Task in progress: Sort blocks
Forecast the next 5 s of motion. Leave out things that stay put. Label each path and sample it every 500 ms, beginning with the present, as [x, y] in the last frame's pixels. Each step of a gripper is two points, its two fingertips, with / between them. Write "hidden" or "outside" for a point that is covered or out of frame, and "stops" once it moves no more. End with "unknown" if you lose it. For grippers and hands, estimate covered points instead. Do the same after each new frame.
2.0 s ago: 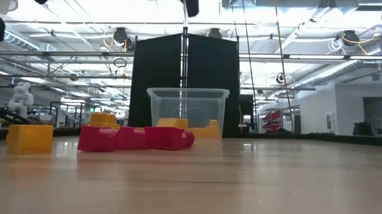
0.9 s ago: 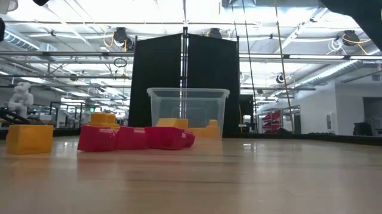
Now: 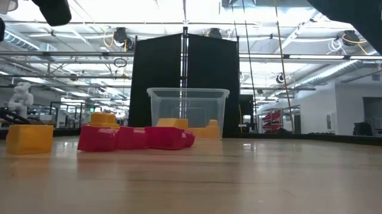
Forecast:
red block: [97, 139] [97, 139] [97, 139] [97, 139] [97, 139] [97, 139] [97, 139] [97, 139] [97, 139] [85, 139] [77, 139]
red block: [165, 138] [165, 138] [165, 138] [165, 138] [165, 138] [165, 138] [165, 138] [165, 138] [165, 138] [175, 140] [181, 140]
red block: [178, 139] [178, 139] [178, 139] [178, 139] [178, 139] [178, 139] [178, 139] [178, 139] [178, 139] [188, 139] [195, 139]
small yellow block: [142, 137] [142, 137] [142, 137] [142, 137] [142, 137] [142, 137] [142, 137] [142, 137] [143, 137] [157, 139] [166, 140]
robot's right gripper: outside outside outside outside/[132, 10] [96, 77]/[109, 82] [107, 110]/[119, 112] [110, 123]/[122, 123] [113, 133]/[125, 133] [127, 139]/[135, 139] [155, 141]/[161, 141] [144, 99]/[149, 101]

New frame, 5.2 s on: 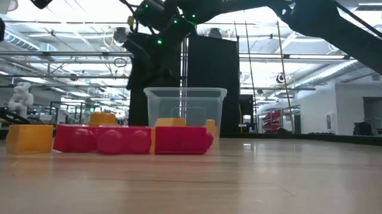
red block: [195, 139] [195, 139] [195, 139] [197, 139] [204, 139] [209, 139] [214, 139] stops
robot's right gripper: [128, 90]/[134, 92] [100, 92]/[108, 95] [115, 110]/[122, 112] [127, 125]/[134, 126] [142, 133]/[150, 134] [170, 123]/[176, 123] [192, 72]/[197, 73] [179, 68]/[186, 75] [170, 68]/[173, 75] [188, 100]/[177, 97] [194, 125]/[172, 119]

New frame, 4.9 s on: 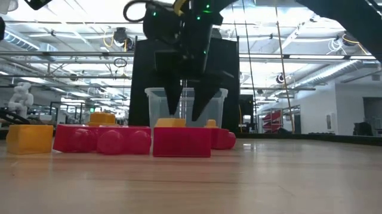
green block: hidden hidden hidden [168, 118] [146, 84] hidden hidden hidden hidden hidden hidden
robot's right gripper: [193, 119]/[172, 114] [191, 141]/[169, 136] [187, 145]/[176, 142] [186, 137]/[177, 134] [130, 57]/[130, 56] outside outside outside outside outside outside/[197, 2]

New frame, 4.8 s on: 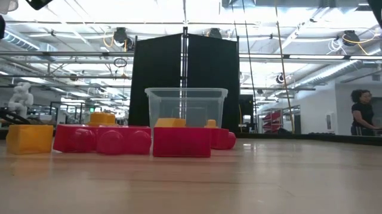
red block: [217, 139] [217, 139] [217, 139] [217, 139] [219, 139] [220, 117] [219, 64] [218, 32] hidden hidden hidden
robot's right gripper: outside [219, 33]/[225, 38] [220, 90]/[234, 96] [210, 120]/[228, 129] [213, 148]/[232, 153] [217, 150]/[229, 152] [219, 105]/[227, 107] [257, 0]/[263, 10] outside outside outside

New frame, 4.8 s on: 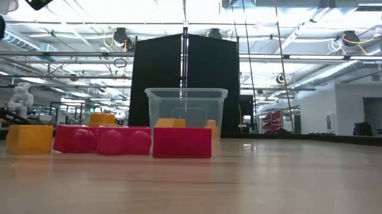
red block: [182, 142] [182, 142] [182, 142] [182, 142] [182, 142] [182, 142] [175, 138] [178, 136] [187, 110] [238, 28] [316, 1]
robot's right gripper: outside outside outside outside [193, 52]/[194, 68] [180, 116]/[183, 123] [173, 151]/[179, 148] [175, 164]/[182, 160] [172, 117]/[178, 118] [238, 37]/[234, 45] outside

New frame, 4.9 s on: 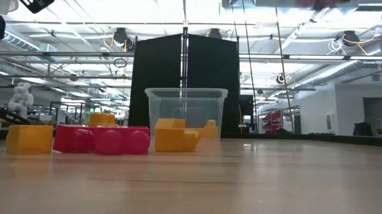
robot's right gripper: outside/[315, 11] outside outside outside outside outside outside outside [185, 81]/[197, 88] [185, 121]/[200, 123] [172, 131]/[189, 135]

